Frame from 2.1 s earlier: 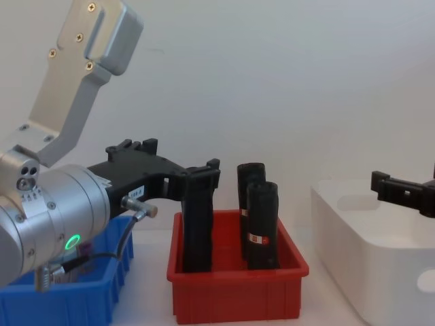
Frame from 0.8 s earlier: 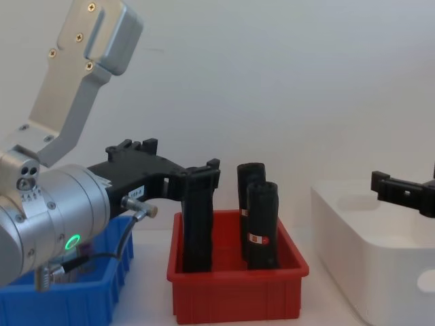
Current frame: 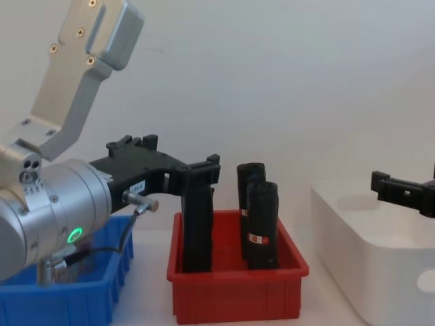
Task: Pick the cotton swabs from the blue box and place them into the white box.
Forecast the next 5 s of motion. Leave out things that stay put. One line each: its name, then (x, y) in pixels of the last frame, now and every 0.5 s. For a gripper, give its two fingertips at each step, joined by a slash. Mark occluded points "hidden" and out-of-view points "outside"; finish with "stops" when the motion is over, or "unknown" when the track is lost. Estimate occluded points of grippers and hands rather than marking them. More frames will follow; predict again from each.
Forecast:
clear swab jar with light blue lid: (58, 274) (58, 274) (58, 274) (58, 274) (58, 274) (58, 274) (58, 274) (59, 273) (60, 263) (74, 222) (106, 175)
left gripper: (152, 142)/(215, 162) (128, 132)/(190, 149) (82, 149)/(142, 163) (48, 176)/(108, 187) (45, 196)/(101, 206) (41, 217)/(95, 225) (39, 235)/(89, 241) (45, 241)/(84, 246) (47, 230)/(83, 234) (60, 183)/(96, 188) (93, 135)/(128, 141)

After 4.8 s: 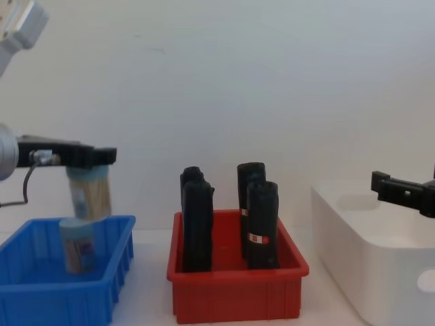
clear swab jar with light blue lid: (89, 190) (131, 153) (183, 131) (233, 116) (262, 111) (272, 109) (274, 108) (275, 108) (275, 108) (274, 108) (272, 107)
left gripper: (76, 149)/(111, 156) (119, 113)/(152, 118) (172, 87)/(204, 91) (225, 69)/(256, 73) (257, 61)/(288, 64) (267, 58)/(298, 62) (270, 58)/(301, 61) stops
right gripper: (377, 181)/(434, 170) (377, 181)/(434, 170) (377, 181)/(434, 170) (377, 181)/(434, 170) (363, 179)/(423, 165) (330, 176)/(387, 154) (306, 169)/(359, 143) (292, 161)/(343, 134) (277, 153)/(327, 125) (263, 147)/(312, 122) (251, 140)/(298, 118)

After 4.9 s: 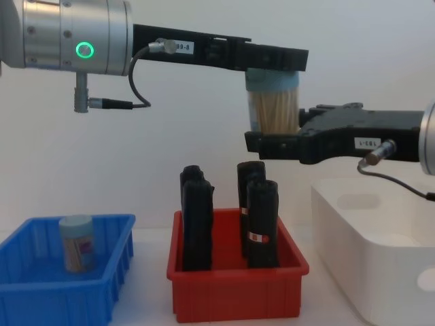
clear swab jar with light blue lid: (273, 107) (268, 107) (274, 110) (310, 119) (370, 132) (426, 162) (432, 248) (434, 265) stops
left gripper: (271, 57)/(302, 60) (261, 57)/(306, 61) (254, 56)/(308, 61) (253, 56)/(309, 61) (253, 56)/(309, 61) (253, 56)/(309, 61) (253, 56)/(309, 61) (253, 56)/(309, 61) (253, 57)/(309, 62) (247, 77)/(296, 90) (227, 100)/(277, 117)
right gripper: (251, 141)/(300, 118) (250, 137)/(291, 116) (258, 140)/(295, 120) (293, 149)/(330, 132) (351, 159)/(387, 145) (404, 170)/(434, 158) outside outside outside (415, 191)/(434, 181) (387, 184)/(434, 173)

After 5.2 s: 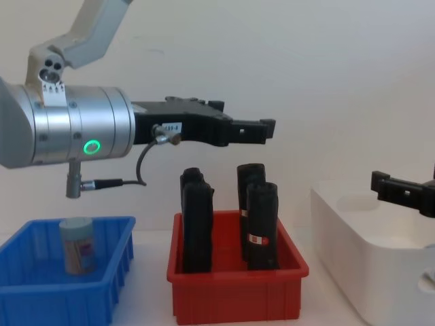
left gripper: (218, 109)/(270, 128) (193, 125)/(249, 147) (166, 139)/(226, 162) (152, 146)/(215, 167) stops
right gripper: (377, 181)/(434, 170) (377, 181)/(434, 170) (377, 181)/(434, 170) (377, 181)/(434, 170) (377, 181)/(434, 170) (368, 187)/(430, 174) (341, 196)/(396, 181) (308, 196)/(355, 180) (272, 200)/(317, 181) (254, 206)/(294, 190) (246, 217)/(284, 197)

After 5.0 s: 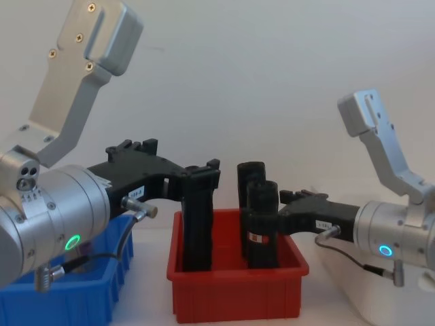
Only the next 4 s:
black roll of bags with label: (262, 236) (262, 227) (262, 217) (283, 180) (309, 137) (360, 134) (381, 150) (381, 238) hidden
right gripper: (246, 217)/(284, 197) (248, 207)/(278, 191) (249, 195)/(276, 184) (275, 158)/(301, 148) (307, 115)/(333, 105) (356, 110)/(385, 101) (375, 126)/(404, 117) (357, 128)/(401, 122) (351, 131)/(405, 124)

